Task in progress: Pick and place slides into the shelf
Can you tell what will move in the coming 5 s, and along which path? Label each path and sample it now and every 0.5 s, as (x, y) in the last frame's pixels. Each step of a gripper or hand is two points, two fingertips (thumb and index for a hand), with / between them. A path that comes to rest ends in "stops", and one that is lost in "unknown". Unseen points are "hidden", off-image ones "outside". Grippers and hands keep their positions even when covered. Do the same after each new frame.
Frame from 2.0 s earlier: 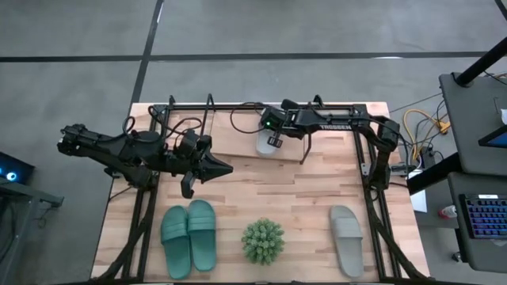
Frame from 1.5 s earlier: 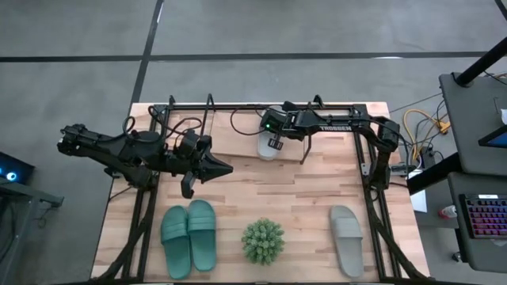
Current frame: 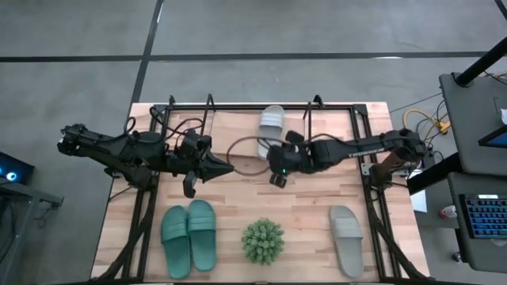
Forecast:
light grey slide: (347, 241) (347, 241) (347, 241) (347, 241) (347, 241) (347, 241) (347, 241) (347, 239) (347, 237) (345, 235) (341, 222)
human hand: outside outside outside outside outside outside (24, 2)/(31, 5) (12, 46)/(20, 55) outside outside outside
robot's right gripper: (271, 160)/(275, 151) (288, 185)/(292, 176) (309, 195)/(314, 186) (325, 211)/(330, 203) (347, 229)/(351, 220) (352, 246)/(356, 236) (350, 244)/(353, 235) (350, 232)/(354, 224) (345, 228)/(349, 221) (346, 221)/(346, 221) (341, 206)/(342, 206)

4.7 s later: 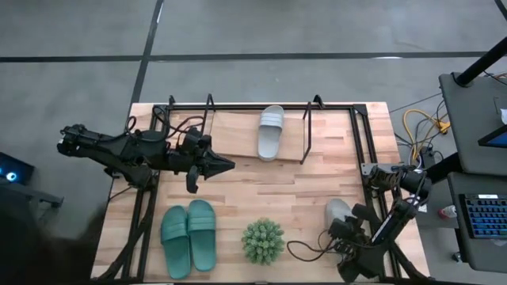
light grey slide: (270, 133) (270, 133) (270, 133) (261, 123) stops
light grey slide: (344, 234) (339, 217) (327, 186) (318, 160) (306, 149) (296, 134) (292, 126) (286, 121) (283, 120) (280, 119) (279, 118)
wooden shelf with black frame: (257, 135) (257, 135) (257, 135) (248, 127) stops
robot's right gripper: (345, 217)/(345, 217) (339, 200)/(339, 200) (327, 169)/(327, 169) (318, 143)/(318, 143) (306, 135)/(306, 135) (298, 118)/(298, 118) (295, 109)/(295, 109) (283, 108)/(283, 108) (276, 100)/(276, 100) (278, 103)/(278, 103) (282, 105)/(282, 105)

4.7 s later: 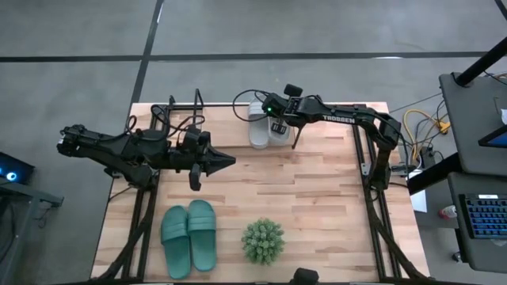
light grey slide: (278, 118) (280, 118) (282, 118) (283, 120) (285, 123) (285, 124) (285, 126) (284, 127) stops
robot's right gripper: (281, 105)/(281, 105) (284, 103)/(284, 103) (286, 104)/(286, 104) (286, 109)/(286, 109) (286, 111)/(286, 111) (285, 115)/(285, 114) (284, 117)/(286, 113) (282, 120)/(284, 114) (282, 123)/(284, 116) (281, 126)/(283, 119) (279, 127)/(281, 120)

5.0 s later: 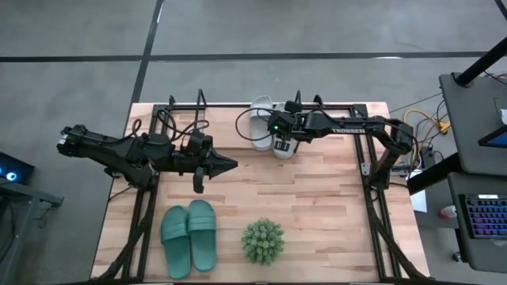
robot's left gripper: (237, 164)/(237, 164) (235, 169)/(235, 169) (223, 171)/(223, 171) (219, 189)/(219, 189) (211, 210)/(211, 210) (202, 225)/(202, 225) (201, 246)/(201, 246) (197, 234)/(197, 234) (197, 237)/(198, 237) (197, 232)/(198, 240) (202, 230)/(202, 237)
robot's right gripper: (279, 127)/(281, 120) (271, 126)/(275, 119) (269, 135)/(273, 128) (268, 139)/(272, 132) (268, 143)/(272, 136) (268, 143)/(272, 136) (268, 146)/(272, 140) (269, 147)/(272, 141) (268, 152)/(271, 145) stops

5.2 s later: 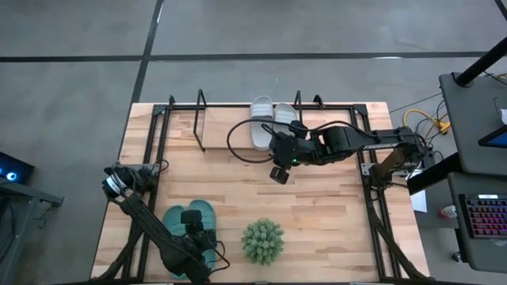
green slide: (202, 235) (202, 235) (202, 234) (202, 230) (206, 211) (211, 172) (219, 150) (230, 124) (230, 126) (231, 127) (235, 126)
robot's left gripper: (201, 227)/(202, 234) (201, 219)/(202, 226) (201, 222)/(201, 223) (199, 217)/(199, 217) (203, 195)/(203, 195) (206, 158)/(206, 158) (216, 135)/(216, 135) (225, 109)/(225, 109) (227, 111)/(227, 111) (230, 113)/(230, 113) (235, 112)/(235, 112)
robot's right gripper: (270, 154)/(273, 148) (270, 155)/(272, 149) (270, 155)/(272, 149) (270, 153)/(272, 148) (275, 142)/(278, 138) (276, 141)/(278, 137) (278, 139)/(280, 135) (285, 133)/(287, 130) (292, 129)/(294, 126) stops

